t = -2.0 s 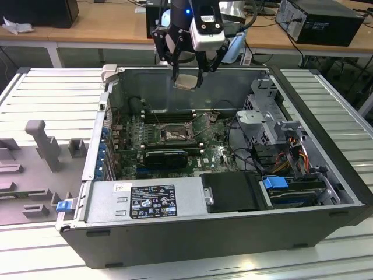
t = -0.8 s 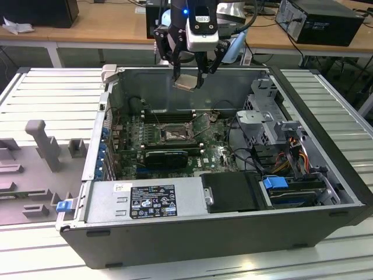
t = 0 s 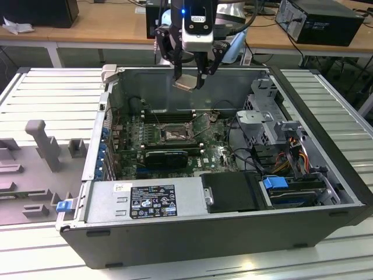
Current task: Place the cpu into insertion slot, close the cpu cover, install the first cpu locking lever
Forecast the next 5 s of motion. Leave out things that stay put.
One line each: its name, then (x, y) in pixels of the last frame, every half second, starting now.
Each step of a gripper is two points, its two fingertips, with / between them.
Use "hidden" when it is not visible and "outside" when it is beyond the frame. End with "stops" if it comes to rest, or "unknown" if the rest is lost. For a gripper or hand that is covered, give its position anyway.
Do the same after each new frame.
square silver CPU chip: (187, 83) (187, 83) (187, 83) (188, 83) (188, 84) (188, 84) (188, 85) (188, 85) (188, 86) (187, 88) (187, 90)
gripper: (198, 86)/(179, 79) (198, 86)/(180, 79) (198, 87)/(181, 79) (198, 88)/(182, 79) (198, 89)/(184, 79) (198, 90)/(185, 80) (197, 91)/(186, 80) (197, 92)/(187, 81) (195, 94)/(188, 81) (194, 96)/(188, 83) (192, 98)/(188, 85)

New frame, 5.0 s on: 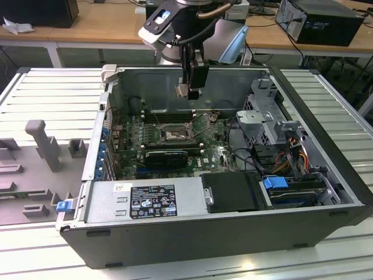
square silver CPU chip: (187, 90) (187, 94) (186, 99) (186, 100) (186, 102) (186, 103) (186, 104) (186, 107) (184, 112) (182, 116) (182, 118)
gripper: (192, 98)/(188, 85) (191, 103)/(187, 90) (190, 107)/(188, 94) (190, 109)/(188, 96) (190, 111)/(188, 98) (190, 111)/(188, 98) (190, 111)/(188, 98) (190, 114)/(187, 101) (187, 120)/(184, 107) (186, 123)/(183, 111) (185, 126)/(183, 113)

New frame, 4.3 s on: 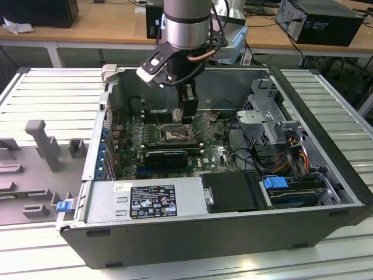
square silver CPU chip: (182, 115) (182, 117) (182, 119) (181, 121) (180, 123) (178, 125) (177, 126) (176, 127) stops
gripper: (186, 122)/(183, 109) (185, 125)/(183, 112) (185, 127)/(183, 115) (185, 129)/(182, 117) (182, 132)/(180, 119) (179, 132)/(177, 120) (178, 133)/(176, 121) (178, 135)/(176, 123) stops

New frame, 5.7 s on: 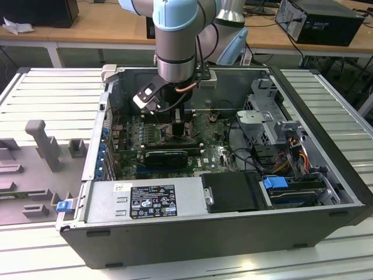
gripper: (177, 139)/(176, 127) (177, 139)/(176, 127) (177, 140)/(176, 126) (177, 140)/(176, 126) (178, 139)/(176, 126) (178, 139)/(176, 125) (178, 136)/(176, 123) (177, 133)/(177, 127) (177, 129)/(177, 129) stops

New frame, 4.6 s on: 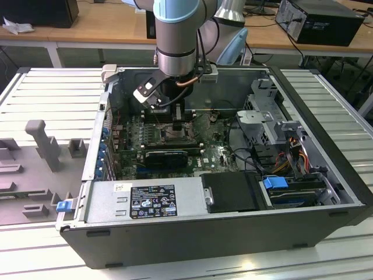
gripper: (177, 129)/(177, 129) (177, 128)/(177, 128) (180, 127)/(180, 127) (181, 127)/(181, 127) (183, 125)/(183, 125) (187, 121)/(187, 121) (190, 117)/(190, 117) (198, 117)/(198, 116) (205, 116)/(205, 116) (211, 116)/(211, 116) (217, 117)/(217, 117)

